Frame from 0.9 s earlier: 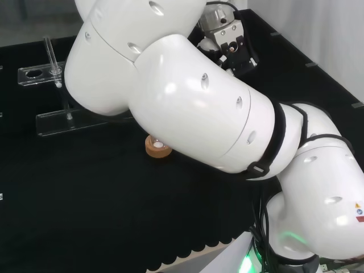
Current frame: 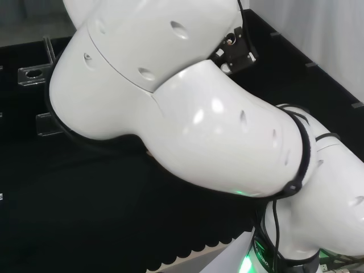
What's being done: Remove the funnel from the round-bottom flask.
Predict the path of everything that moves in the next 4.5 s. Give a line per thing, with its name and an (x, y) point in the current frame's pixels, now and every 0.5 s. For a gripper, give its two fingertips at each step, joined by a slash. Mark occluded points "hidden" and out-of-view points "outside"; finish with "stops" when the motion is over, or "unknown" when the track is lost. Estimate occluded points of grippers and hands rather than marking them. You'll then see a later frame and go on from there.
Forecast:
black two-finger gripper: (221, 86)/(200, 86) (209, 88)/(187, 89) (198, 90)/(175, 91) (189, 94)/(165, 95) (181, 98)/(157, 100) (173, 103)/(149, 105) (170, 107)/(147, 109) (168, 111)/(147, 113) (166, 112)/(149, 113) (164, 113)/(150, 114)

